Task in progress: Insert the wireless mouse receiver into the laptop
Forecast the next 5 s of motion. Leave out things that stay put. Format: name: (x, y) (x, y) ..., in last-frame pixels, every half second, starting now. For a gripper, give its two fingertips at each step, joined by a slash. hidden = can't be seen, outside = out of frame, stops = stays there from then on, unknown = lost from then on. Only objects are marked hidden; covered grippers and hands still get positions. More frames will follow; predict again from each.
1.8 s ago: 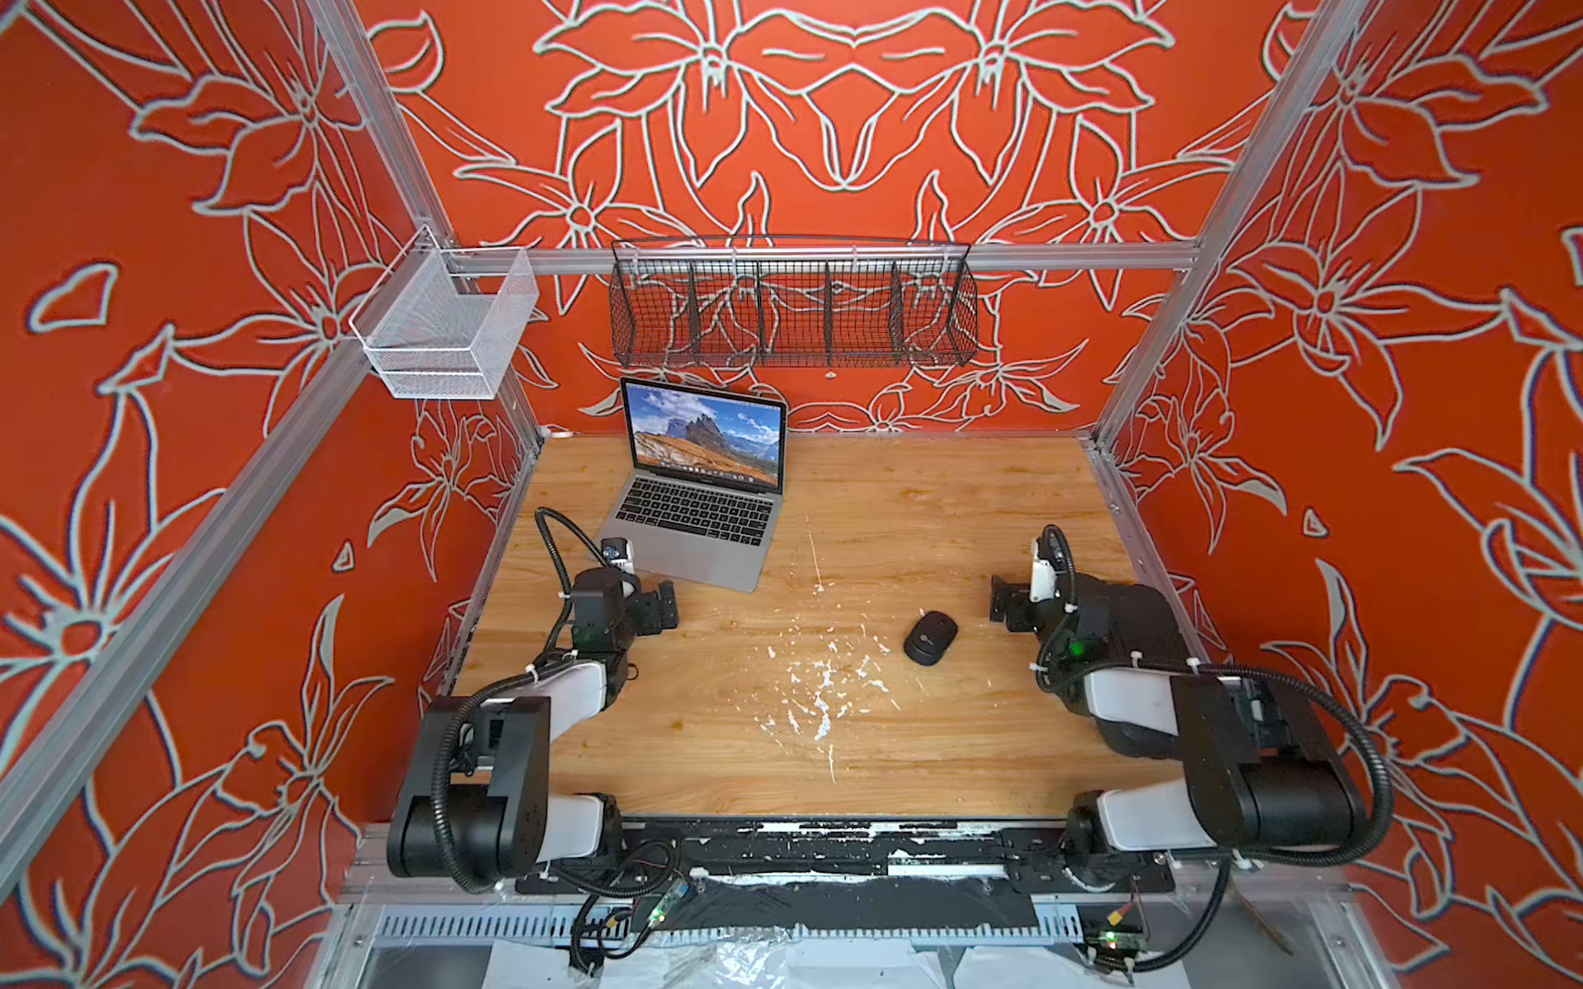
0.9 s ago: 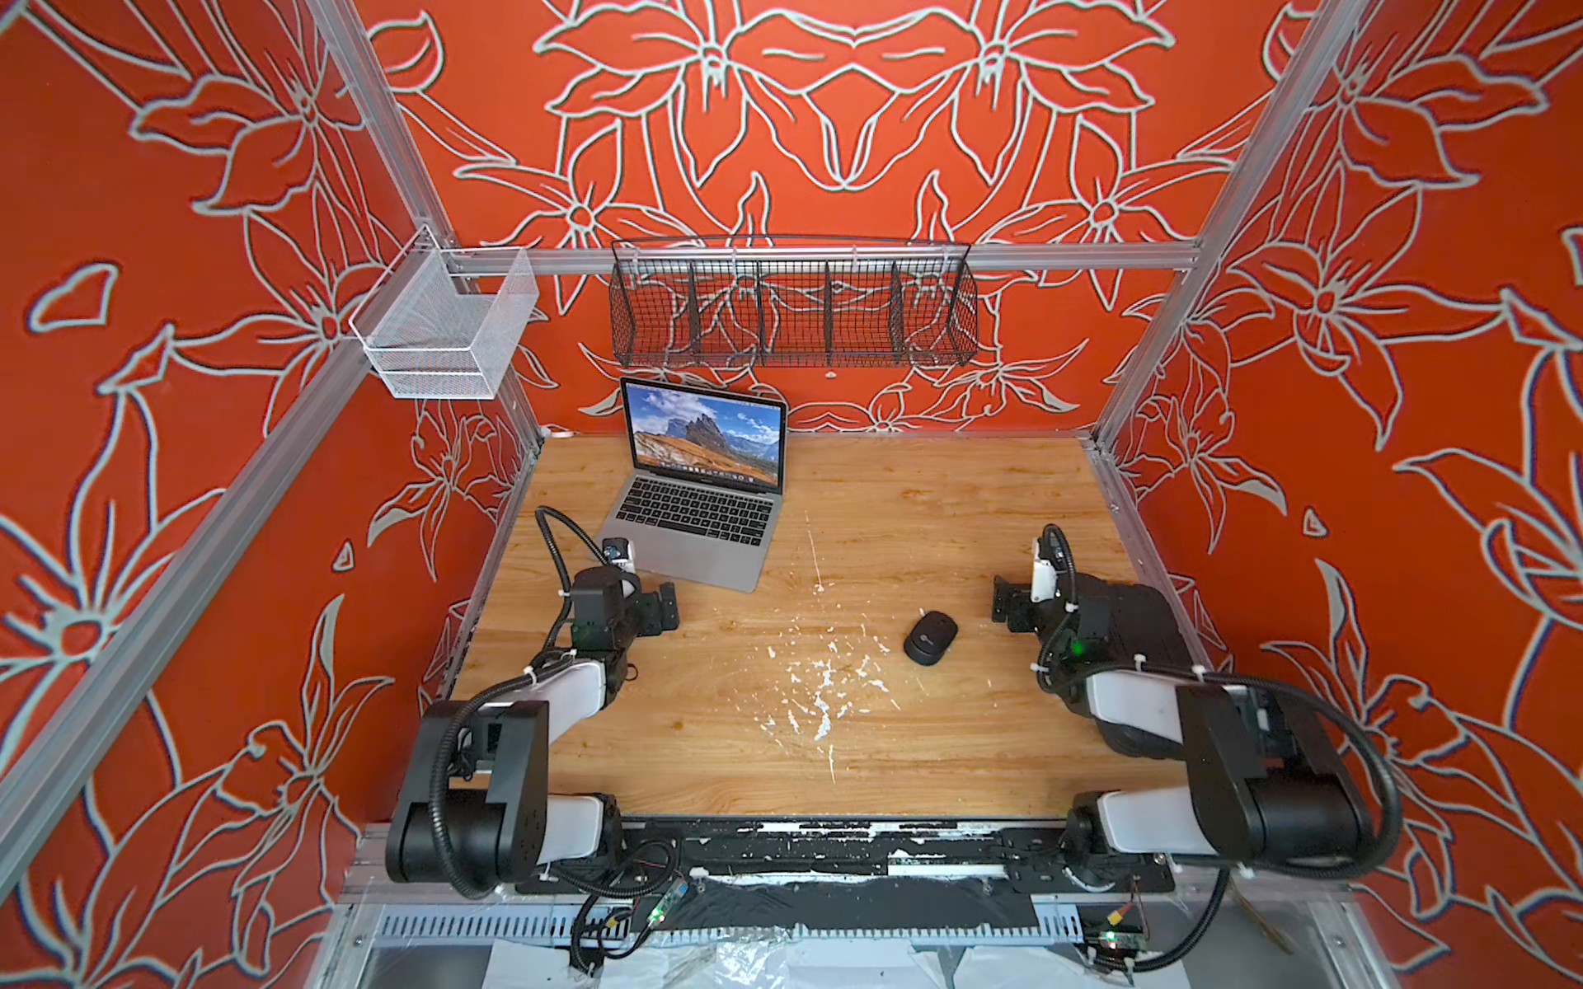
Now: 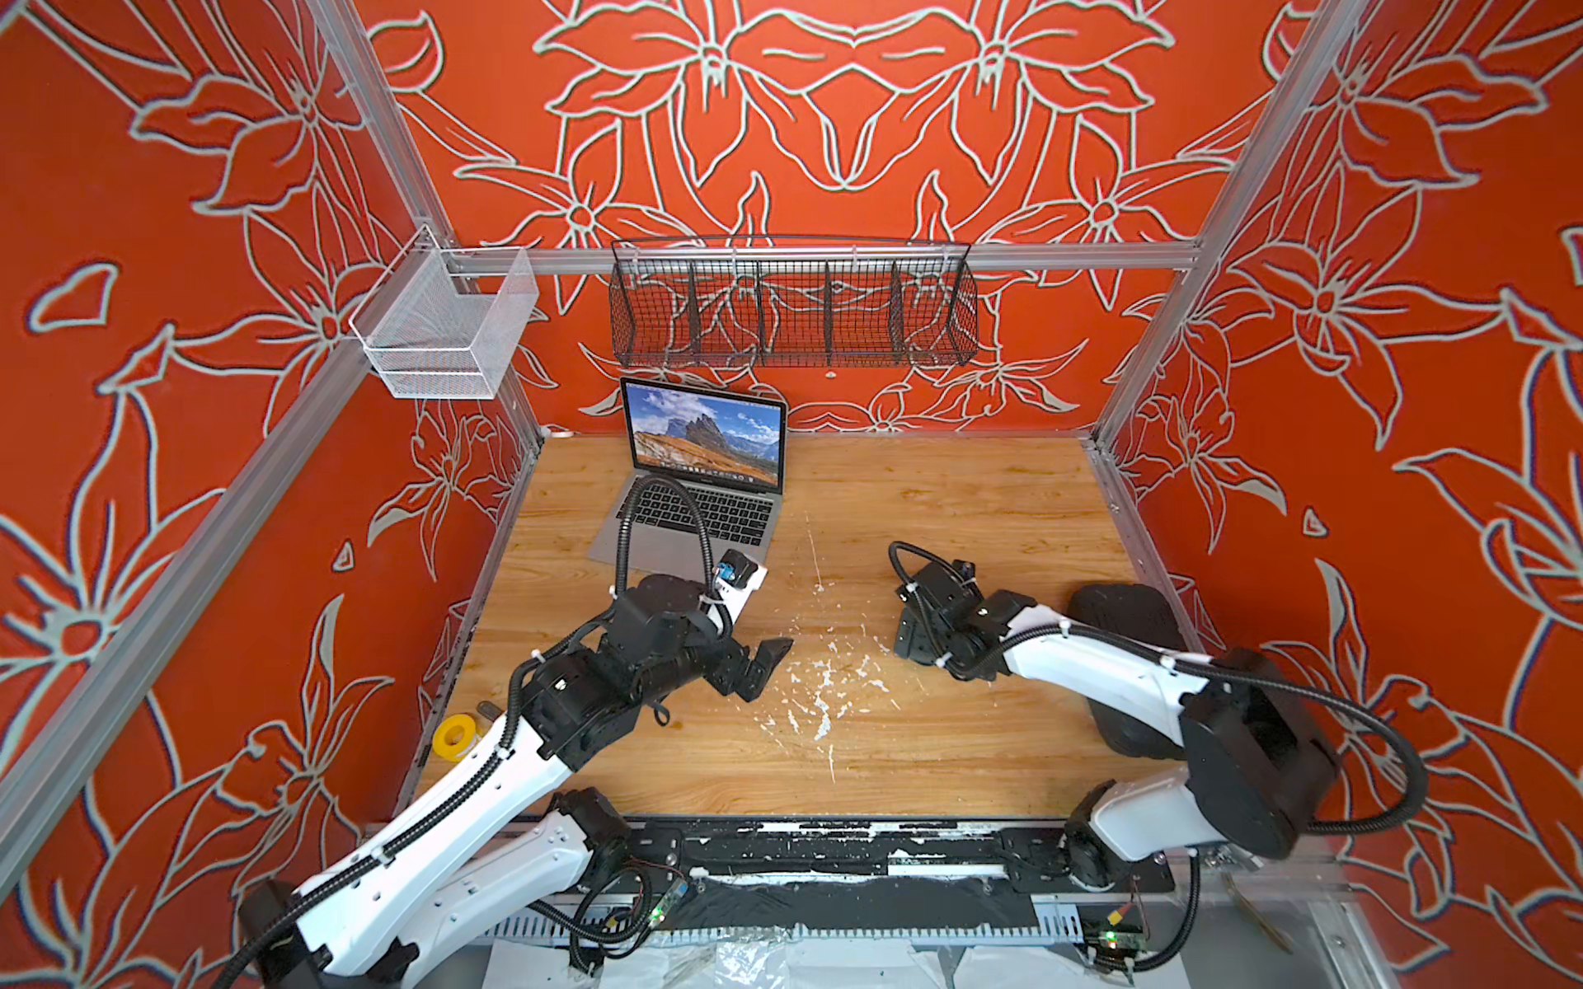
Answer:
black wireless mouse: (930, 638) (922, 638) (894, 650) (883, 685) (886, 715) (888, 722) (852, 680) (842, 663) (846, 665) (844, 663) (815, 645)
black mouse battery cover: hidden hidden hidden hidden hidden hidden (861, 655) (867, 662) (872, 665) (876, 667) (906, 671)
robot's left gripper: (736, 598)/(789, 642) (739, 627)/(785, 680) (766, 643)/(800, 704) (806, 675)/(805, 753) (843, 694)/(836, 755) (859, 708)/(857, 731) (836, 680)/(841, 694) (832, 678)/(838, 681) (829, 677)/(835, 680) (828, 677)/(834, 680) (811, 663)/(819, 664)
robot's right gripper: (909, 637)/(969, 653) (897, 633)/(947, 646) (890, 643)/(926, 645) (860, 707)/(868, 690) (865, 729)/(867, 714) (866, 736)/(867, 725) (871, 684)/(891, 656) (863, 683)/(883, 664) (854, 681)/(865, 672) (859, 674)/(874, 665) (884, 660)/(887, 658)

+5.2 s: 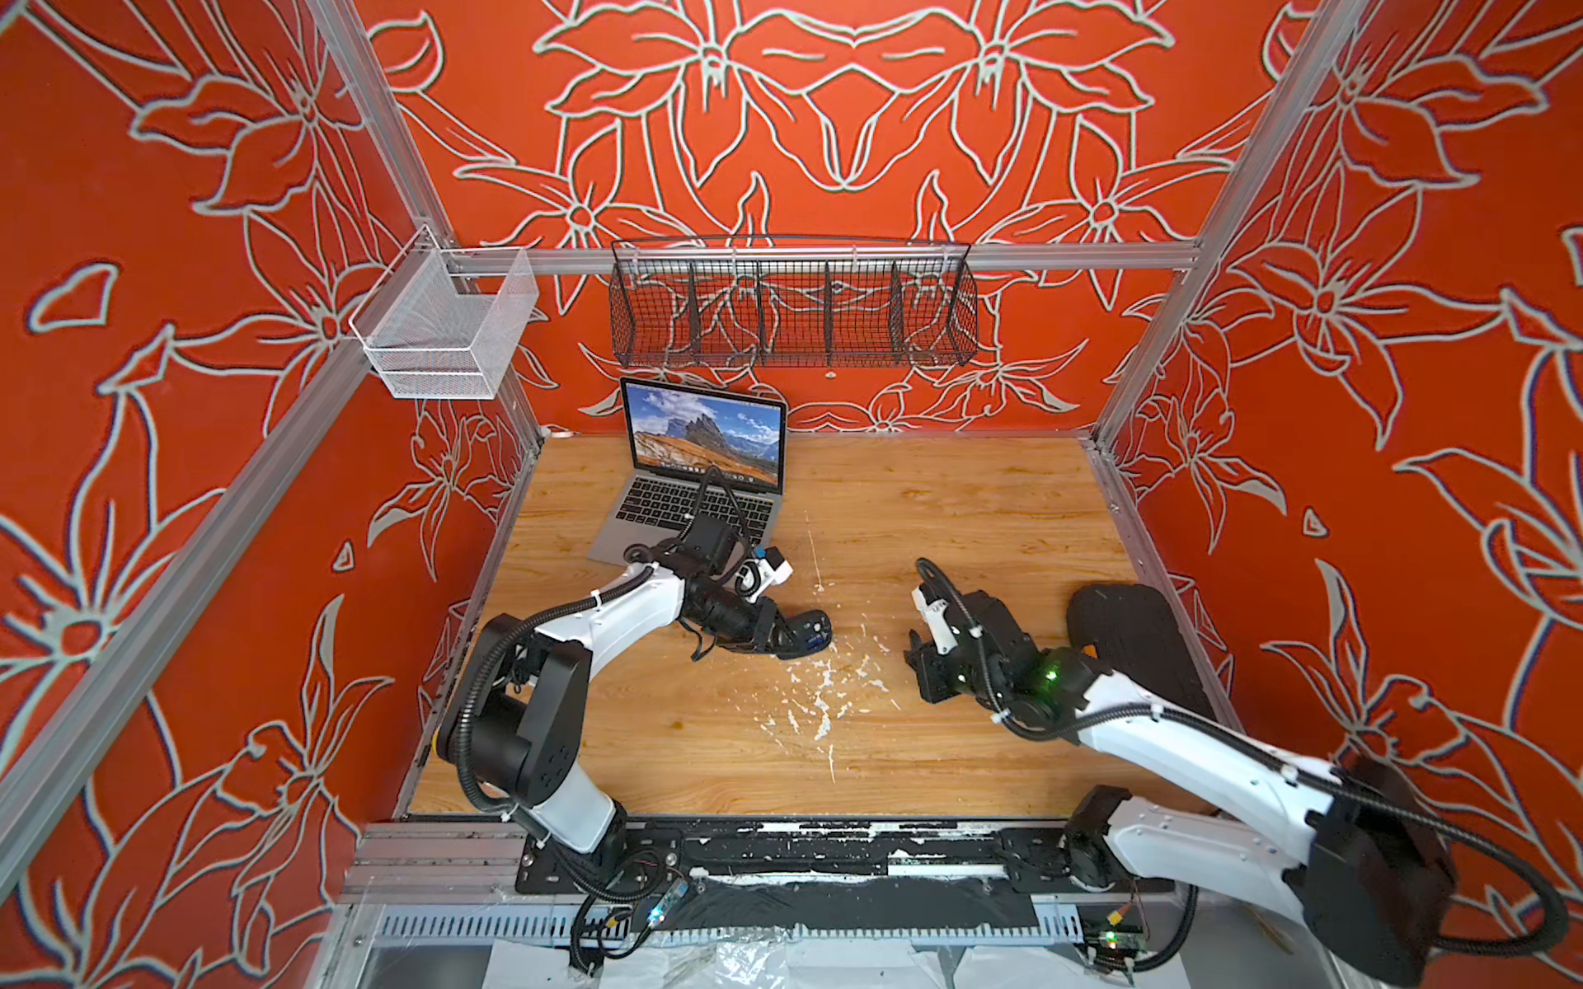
black wireless mouse: (801, 635) (782, 635) (819, 647) (831, 659) (833, 629) (841, 606) (843, 610) (838, 618) stops
robot's left gripper: (791, 649)/(799, 649) (772, 649)/(782, 649) (808, 660)/(813, 664) (818, 676)/(822, 680) (838, 608)/(855, 628) (862, 584)/(874, 597) (867, 584)/(874, 592) (840, 604)/(852, 607) stops
robot's right gripper: (909, 658)/(913, 657) (894, 677)/(920, 664) (845, 674)/(867, 649) (844, 664)/(845, 658) (851, 624)/(852, 617) (856, 605)/(856, 597) (861, 606)/(859, 599) (878, 606)/(888, 607) (868, 627)/(873, 631) (858, 627)/(862, 629) (848, 622)/(851, 626)

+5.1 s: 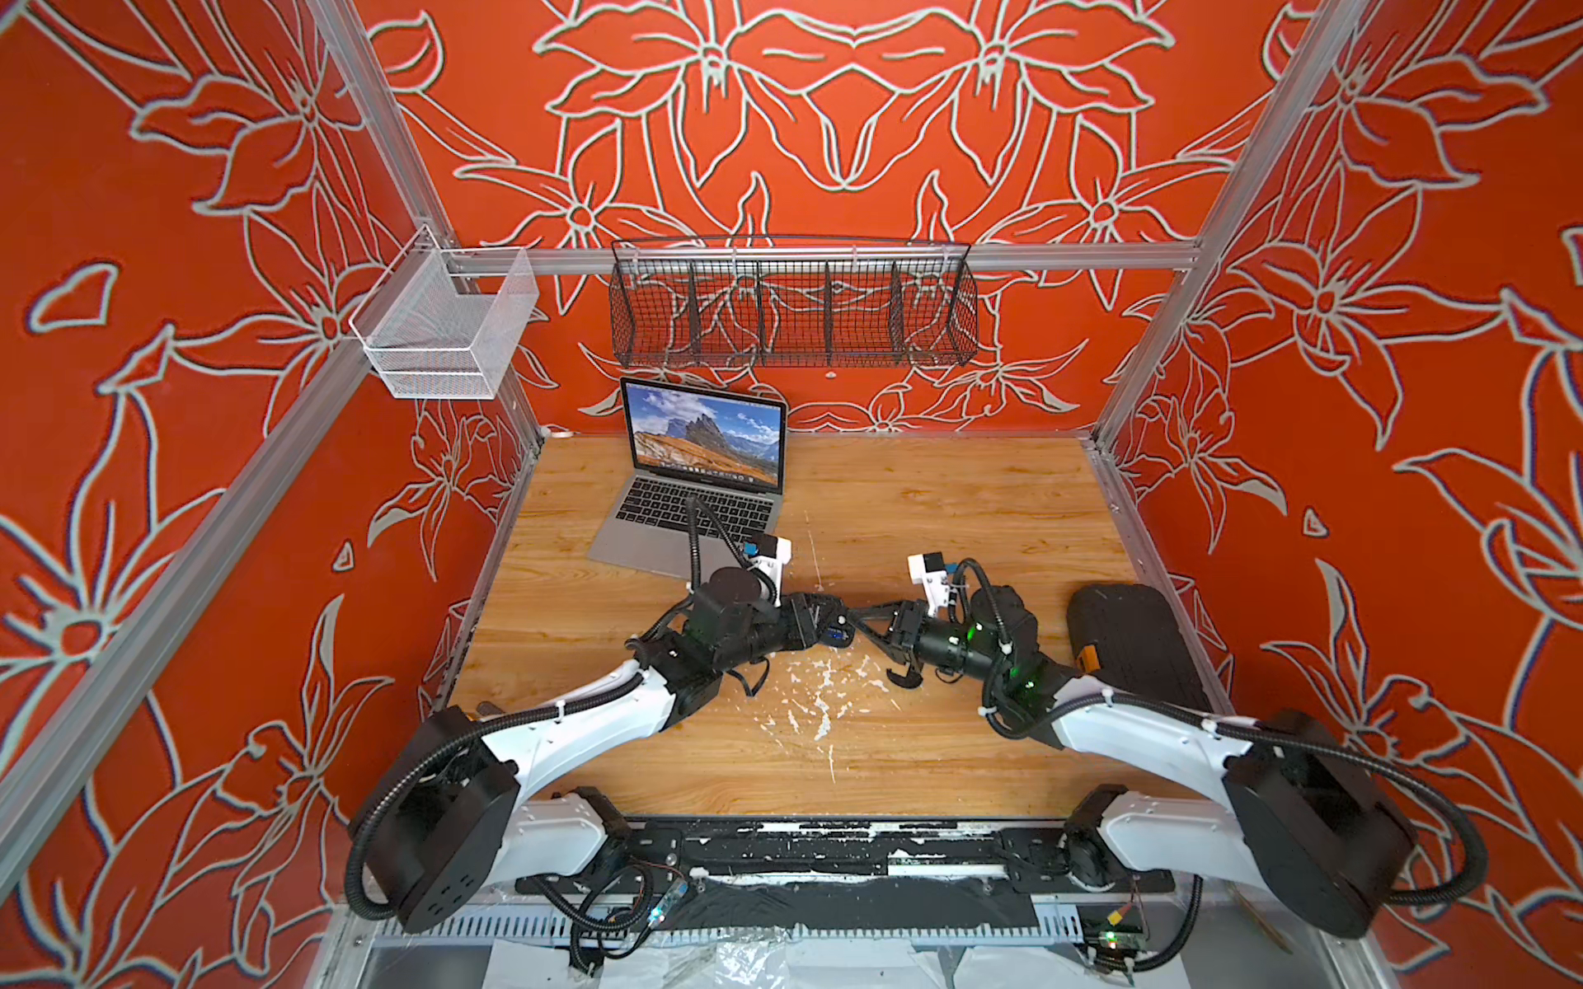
black wireless mouse: (826, 621) (826, 613) (827, 608) (828, 604) (819, 643) (805, 685) (795, 708) (792, 710) (791, 710) stops
robot's left gripper: (830, 607)/(843, 606) (830, 601)/(842, 598) (830, 595)/(843, 592) (830, 591)/(841, 588) (822, 644)/(835, 640) (802, 677)/(815, 673) (798, 707)/(811, 704) (799, 707)/(812, 704) (799, 707)/(812, 704) (796, 704)/(809, 701) (751, 685)/(796, 683)
robot's right gripper: (845, 616)/(848, 621) (846, 605)/(847, 611) (848, 596)/(849, 602) (850, 592)/(850, 598) (849, 578)/(847, 582) (865, 626)/(879, 622) (844, 740)/(865, 719) (821, 733)/(833, 720) (815, 727)/(822, 720) (831, 708)/(836, 702) (860, 715)/(865, 708)

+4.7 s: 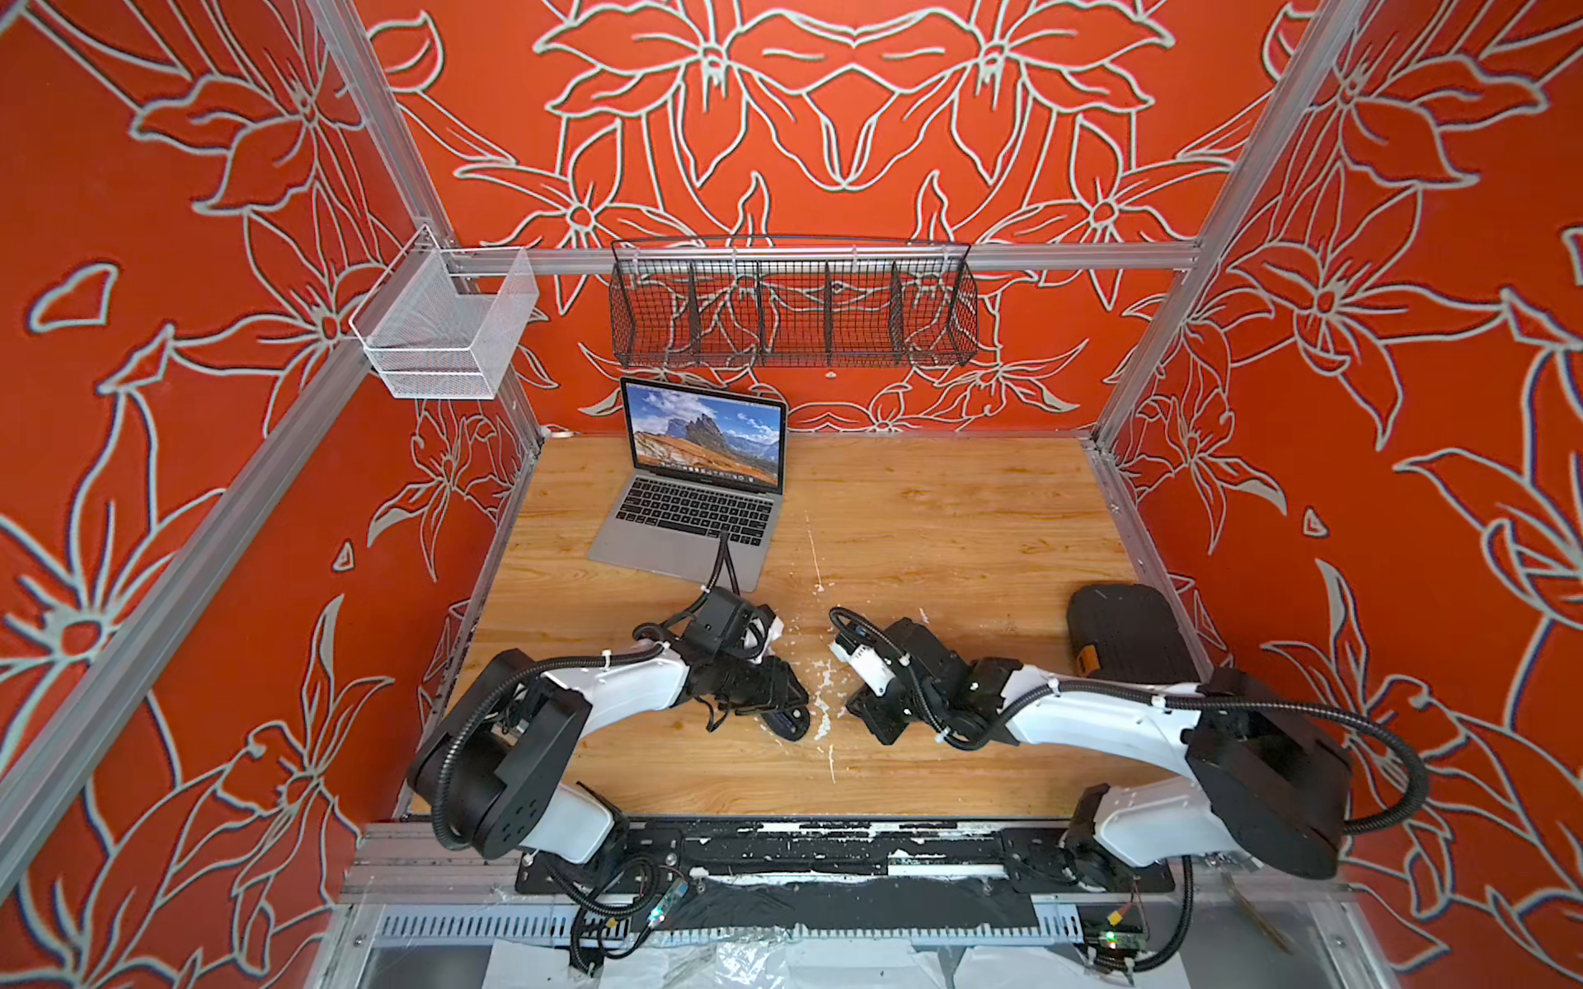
open silver laptop: (695, 485) (695, 485) (695, 485) (695, 485) (699, 484) (714, 482) (742, 482) (772, 482) (774, 483) (769, 491) (764, 500)
robot's left gripper: (782, 703)/(806, 700) (717, 639)/(764, 633) (638, 547)/(688, 535) (597, 521)/(644, 508) (610, 516)/(651, 503) (627, 513)/(663, 501) (675, 518)/(707, 510) (687, 514)/(724, 503) (690, 503)/(727, 490) stops
robot's right gripper: (848, 708)/(854, 702) (865, 726)/(880, 710) (818, 666)/(862, 637) (781, 611)/(824, 600) (745, 588)/(784, 583) (739, 599)/(770, 591) (727, 653)/(754, 635) (789, 602)/(835, 584) (815, 594)/(860, 584) (787, 617)/(827, 600) (745, 663)/(785, 633)

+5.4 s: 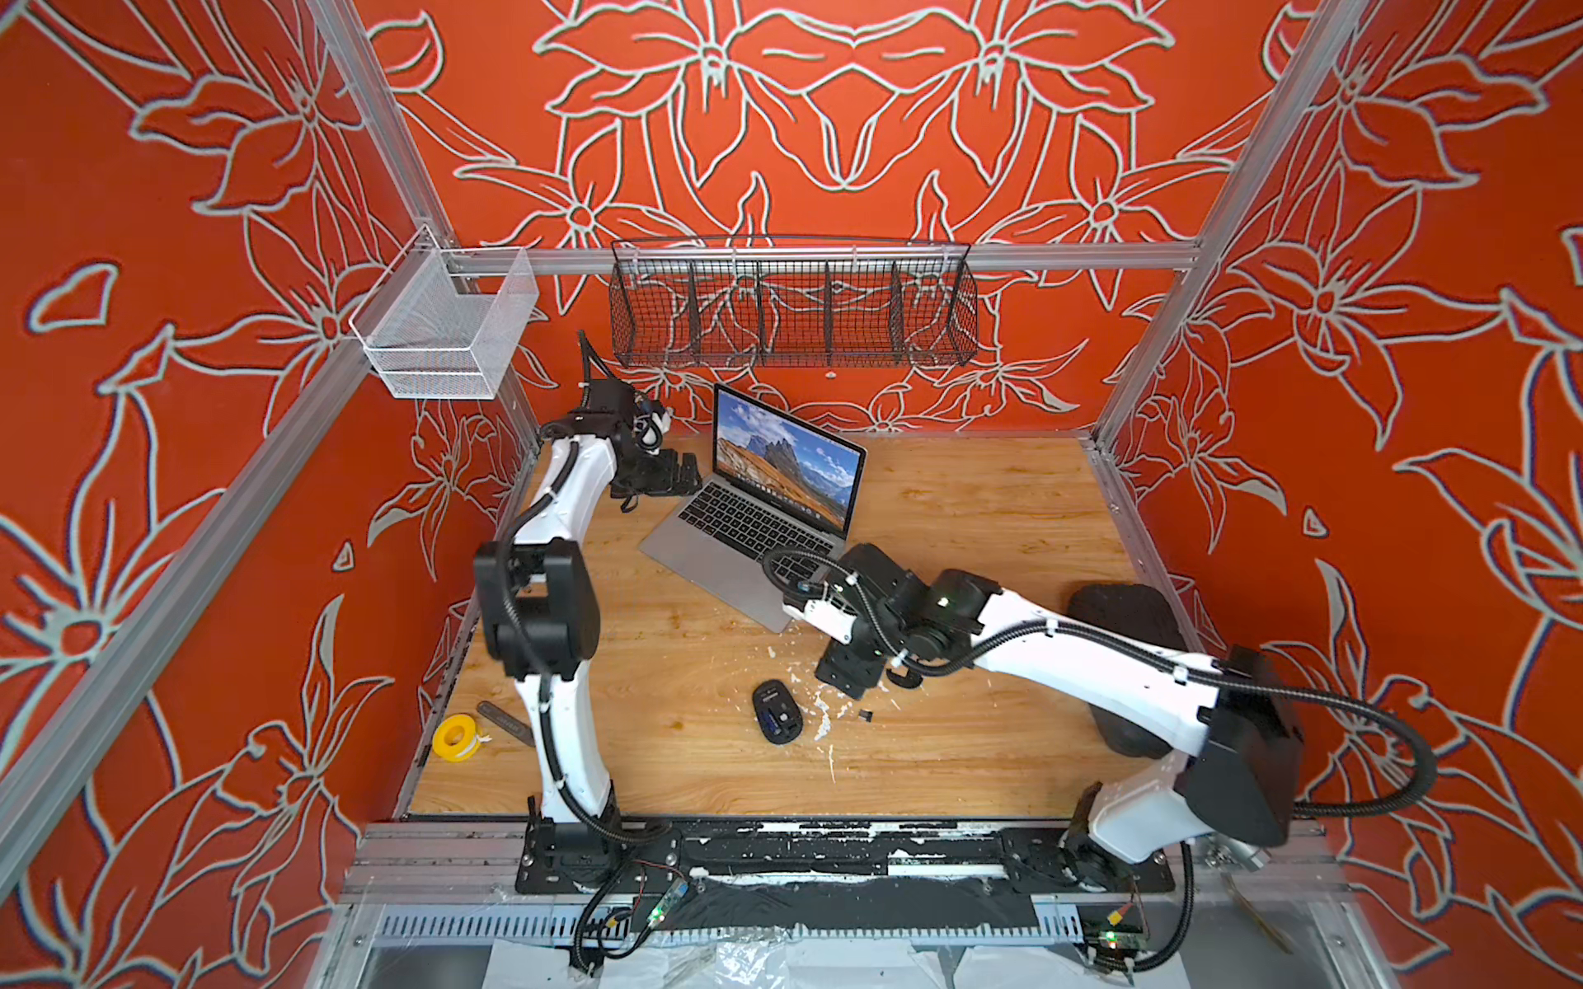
robot's left gripper: (650, 487)/(701, 485) (712, 621)/(762, 630) (702, 622)/(754, 632) (694, 617)/(747, 625) (650, 558)/(701, 548) (635, 525)/(683, 517) (658, 532)/(700, 520) (668, 535)/(709, 522) (655, 533)/(699, 524) stops
robot's right gripper: (818, 677)/(843, 625) (875, 738)/(882, 707) (868, 728)/(875, 707) (871, 722)/(873, 715) (857, 681)/(861, 675) (852, 626)/(856, 620) (846, 591)/(850, 586) (847, 576)/(851, 571) stops

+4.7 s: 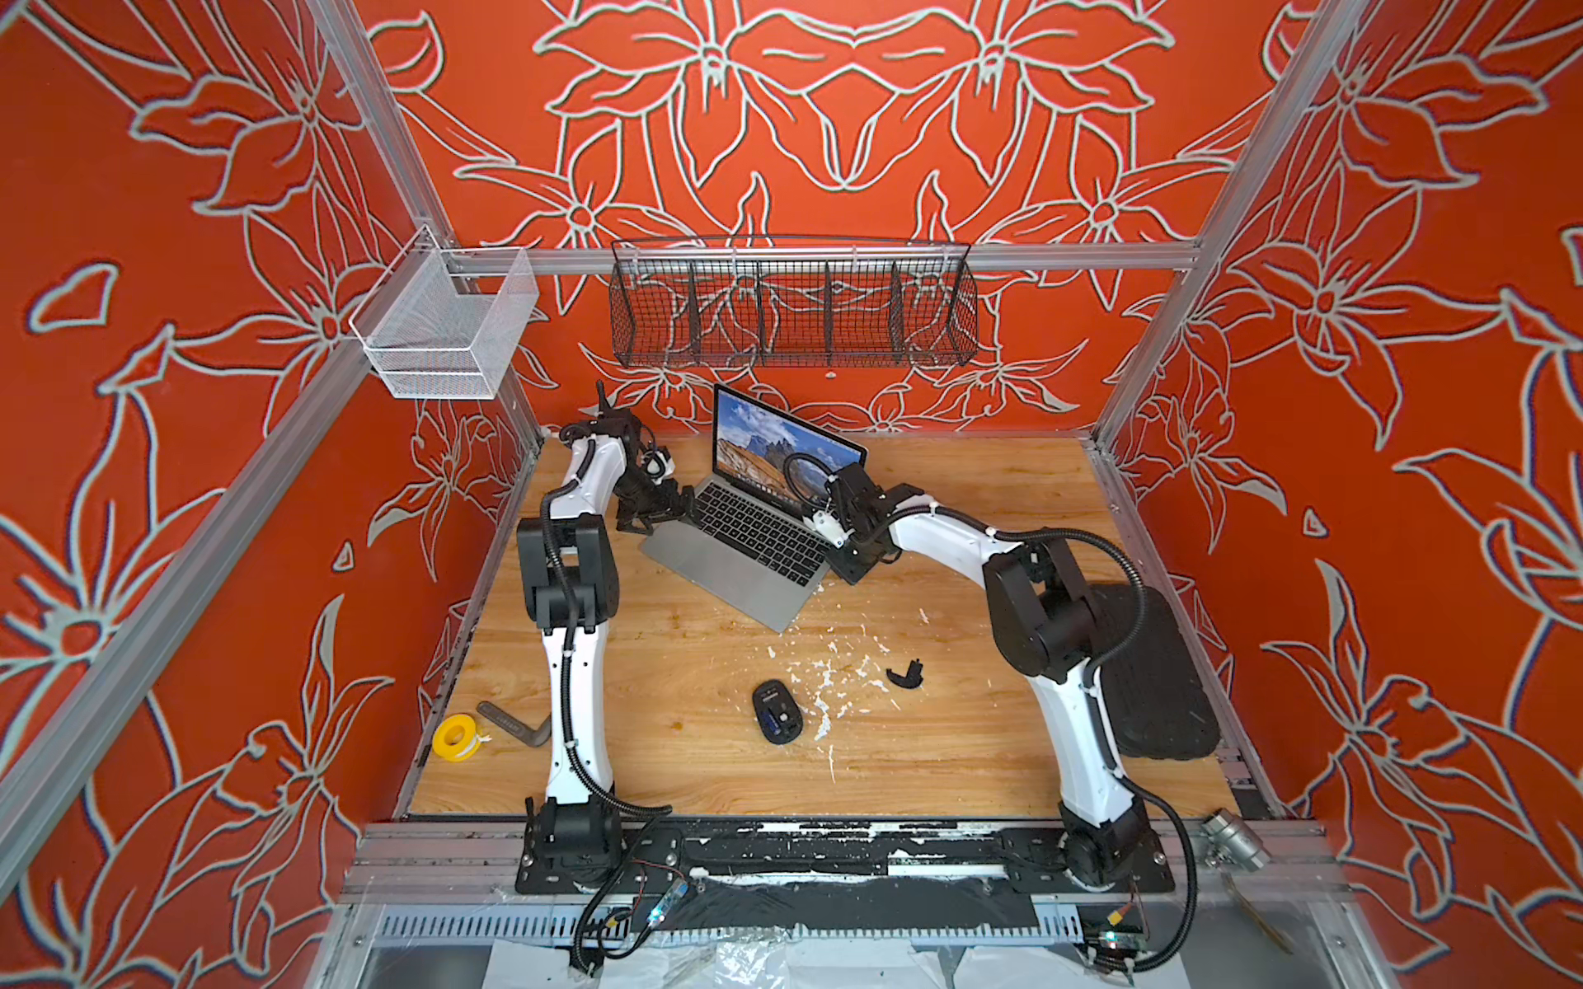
robot's right gripper: (839, 571)/(843, 567) (837, 571)/(841, 567) (835, 572)/(839, 568) (832, 570)/(837, 566) (828, 570)/(832, 566) (825, 566)/(829, 562) (822, 563)/(827, 559) (820, 561)/(824, 557) (815, 560)/(843, 549) (804, 557)/(829, 556) (801, 559)/(824, 560)

